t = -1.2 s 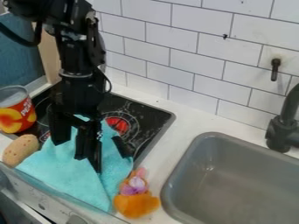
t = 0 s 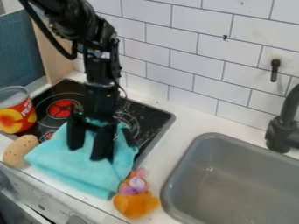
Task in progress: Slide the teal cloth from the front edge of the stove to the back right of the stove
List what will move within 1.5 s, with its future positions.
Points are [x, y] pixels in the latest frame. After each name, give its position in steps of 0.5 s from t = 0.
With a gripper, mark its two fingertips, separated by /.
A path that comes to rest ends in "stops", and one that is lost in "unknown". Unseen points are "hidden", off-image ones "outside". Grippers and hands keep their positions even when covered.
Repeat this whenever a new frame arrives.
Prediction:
teal cloth: [85, 153] [105, 130] [113, 121] [116, 115]
black robot gripper: [75, 148]/[97, 159] [96, 124]/[118, 133] [105, 116]/[127, 123] [107, 111]/[130, 116]

